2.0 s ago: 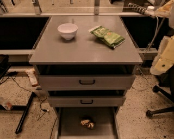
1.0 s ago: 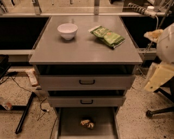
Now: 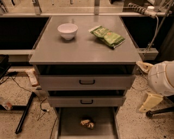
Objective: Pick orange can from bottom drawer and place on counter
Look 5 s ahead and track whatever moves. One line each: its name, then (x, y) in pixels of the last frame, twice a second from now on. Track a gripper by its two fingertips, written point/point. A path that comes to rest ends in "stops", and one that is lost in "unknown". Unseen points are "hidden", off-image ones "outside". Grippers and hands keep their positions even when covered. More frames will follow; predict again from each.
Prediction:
robot gripper with yellow fingers: (136, 63)/(138, 111) (129, 77)/(130, 121) (125, 91)/(124, 132) (122, 99)/(120, 137) (119, 102)/(117, 138) (115, 102)/(114, 137) (111, 102)/(111, 135) (110, 104)/(110, 136) (108, 106)/(108, 136) (106, 108)/(105, 135) (103, 109)/(101, 134)

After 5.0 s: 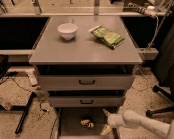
robot gripper with yellow fingers: (103, 109)/(101, 134) (101, 111)/(100, 136) (98, 114)/(97, 137) (95, 115)/(94, 137) (92, 113)/(91, 135) (91, 112)/(89, 134) (91, 113)/(88, 134) (90, 116)/(87, 131) (89, 118)/(87, 127) (89, 118)/(88, 128) (92, 117)/(90, 127)

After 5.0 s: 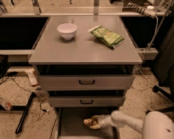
crushed orange can: (91, 122) (97, 119) (103, 114) (107, 110) (109, 105) (111, 105) (114, 104) (117, 98) (120, 87) (117, 68) (111, 58)
robot gripper with yellow fingers: (92, 117)/(90, 127) (98, 114)/(97, 124) (104, 109)/(102, 120) (108, 104)/(107, 115) (111, 100)/(109, 112) (112, 99)/(111, 111) (115, 98)/(114, 111) (117, 92)/(117, 106) (120, 80)/(119, 95) (117, 60)/(116, 77) (111, 50)/(111, 67)

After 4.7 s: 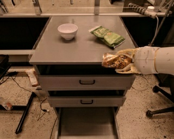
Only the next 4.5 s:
crushed orange can: (117, 61) (109, 56) (101, 51) (92, 49) (88, 45) (87, 42) (88, 41) (89, 41) stops
robot gripper with yellow fingers: (116, 53)/(116, 71) (108, 48)/(109, 65) (100, 43)/(102, 60) (92, 41)/(94, 57) (87, 38)/(89, 53) (87, 34)/(87, 49) (90, 34)/(88, 48) (91, 35)/(88, 47) (91, 34)/(88, 47) (90, 33)/(88, 47)

